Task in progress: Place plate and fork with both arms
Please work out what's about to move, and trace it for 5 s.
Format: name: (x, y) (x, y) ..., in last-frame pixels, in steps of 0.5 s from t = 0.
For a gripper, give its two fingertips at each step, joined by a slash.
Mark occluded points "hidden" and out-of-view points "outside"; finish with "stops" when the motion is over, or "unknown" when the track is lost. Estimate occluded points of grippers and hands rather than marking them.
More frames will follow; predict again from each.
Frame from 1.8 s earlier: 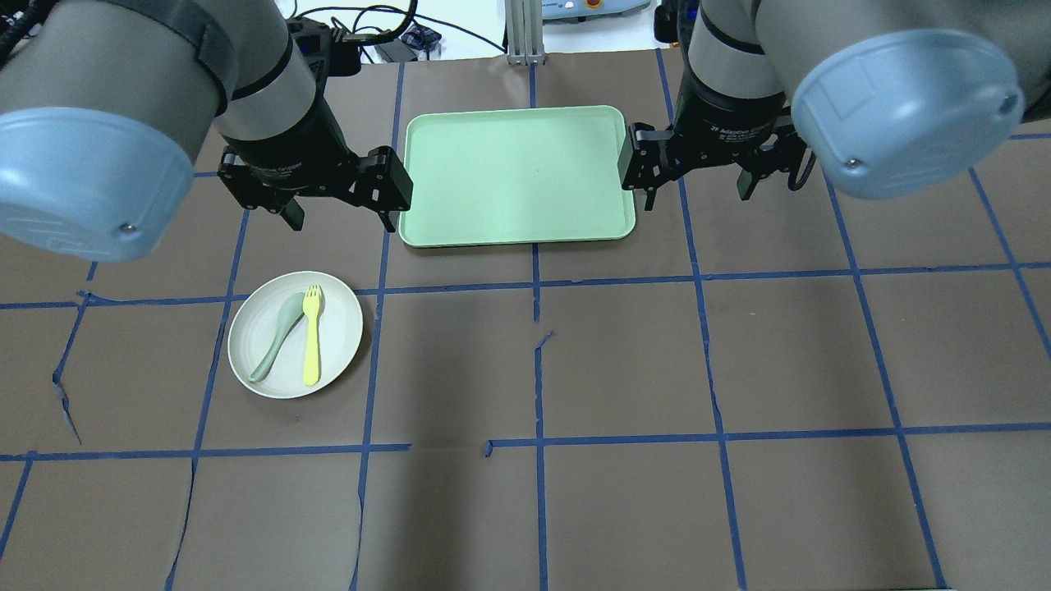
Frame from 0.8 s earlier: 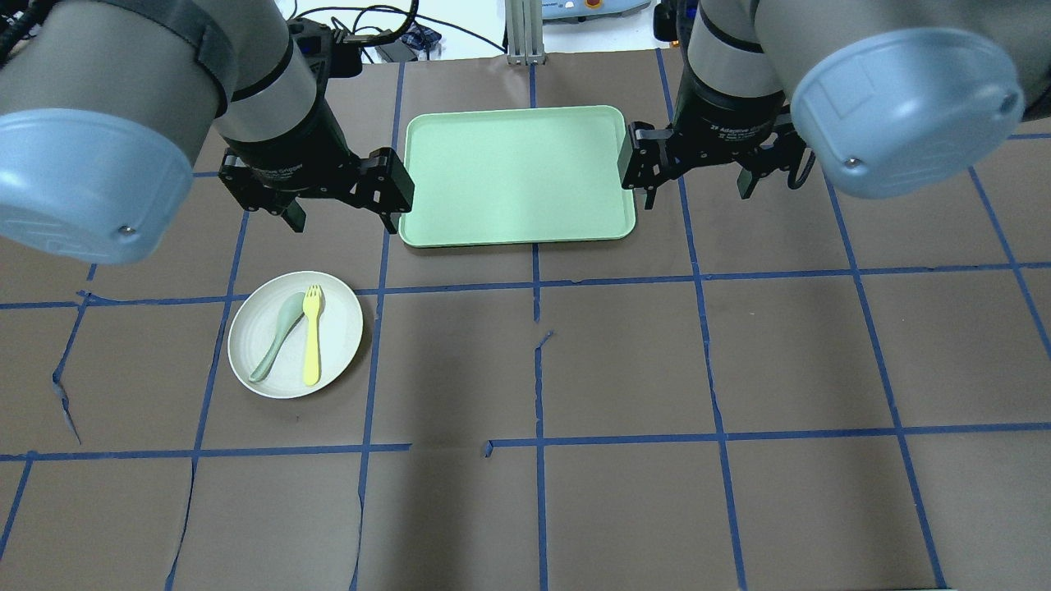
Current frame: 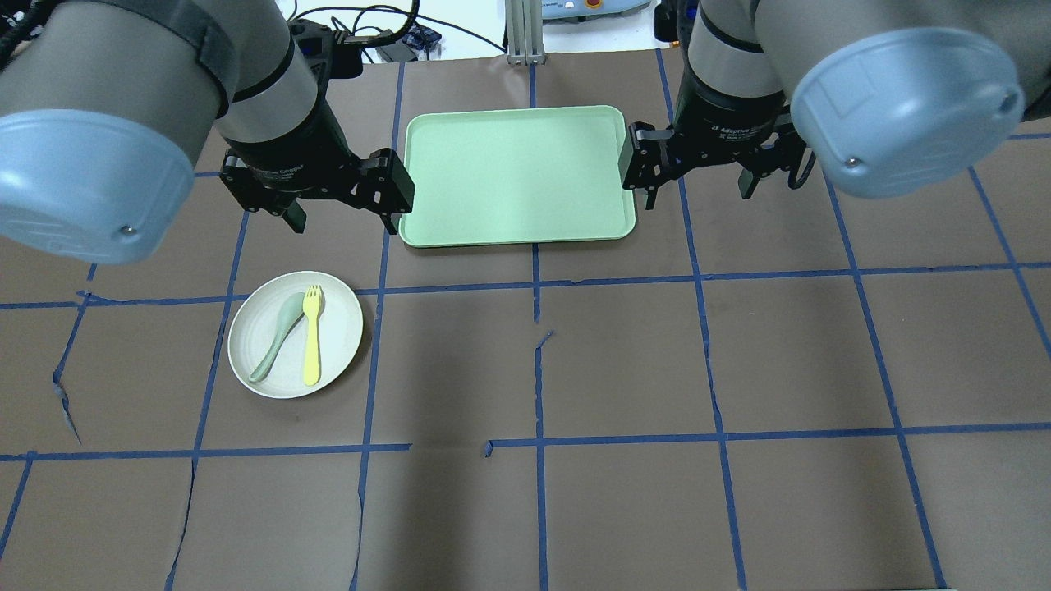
white round plate: (296, 335) (296, 335) (296, 335) (296, 335) (296, 335) (291, 335) (300, 325) (358, 275) (440, 203) (497, 184) (504, 183)
yellow fork: (312, 335) (312, 335) (312, 335) (312, 335) (312, 335) (307, 335) (314, 327) (369, 279) (448, 209) (502, 189) (509, 188)
pale green spoon: (278, 337) (278, 337) (278, 337) (278, 337) (278, 337) (273, 337) (281, 326) (338, 276) (419, 206) (475, 186) (484, 184)
robot's left gripper: (306, 226)/(391, 225) (306, 226)/(391, 225) (279, 223)/(363, 223) (198, 275)/(267, 274) (193, 340)/(247, 335) (215, 345)/(250, 341) (237, 335)/(243, 334) (279, 271)/(282, 270) (379, 194)/(381, 194) (439, 187)/(442, 187) (434, 183)/(442, 181)

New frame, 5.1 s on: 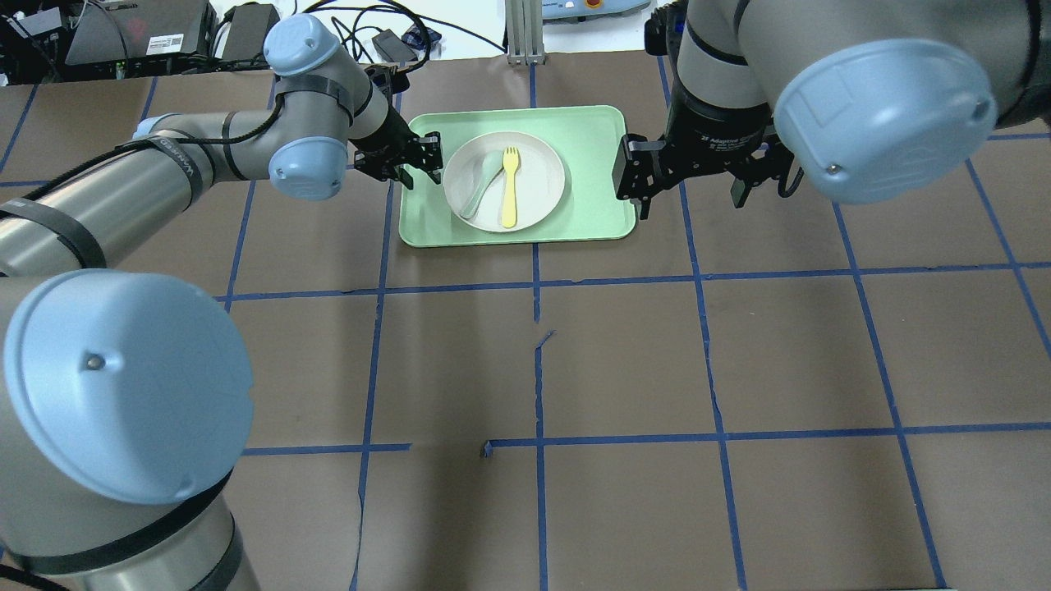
yellow fork: (509, 187) (509, 187) (509, 187) (509, 187) (509, 187) (509, 187) (509, 187) (509, 187) (509, 187) (525, 166) (569, 152)
robot's left gripper: (416, 183)/(435, 179) (325, 201)/(385, 195) (277, 213)/(353, 209) (281, 240)/(363, 239) (284, 246)/(366, 245) stops
robot's right gripper: (646, 211)/(732, 201) (646, 210)/(732, 201) (644, 210)/(730, 200) (627, 193)/(710, 185) (550, 146)/(617, 145) (516, 169)/(571, 169) (500, 186)/(548, 184) (498, 199)/(532, 197) (504, 204)/(524, 203) (510, 187)/(523, 186) (566, 168)/(579, 167)

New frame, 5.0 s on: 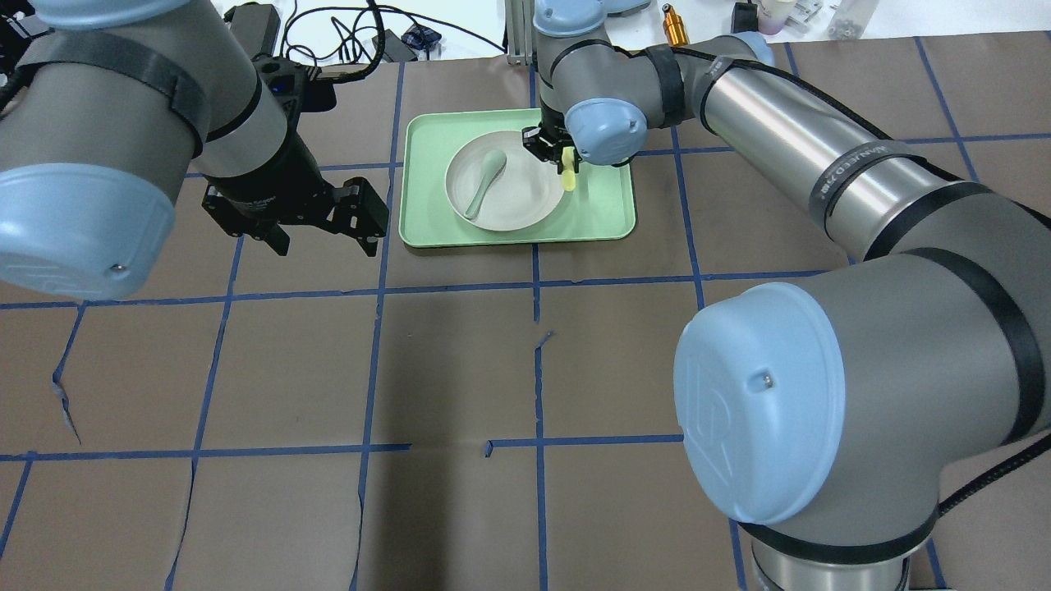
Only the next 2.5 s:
yellow fork: (568, 151) (592, 172) stops
robot's right gripper: (564, 168)/(576, 167) (589, 188)/(601, 186) (582, 184)/(615, 181) (619, 148)/(688, 144) (681, 198)/(767, 189) (685, 219)/(773, 212)

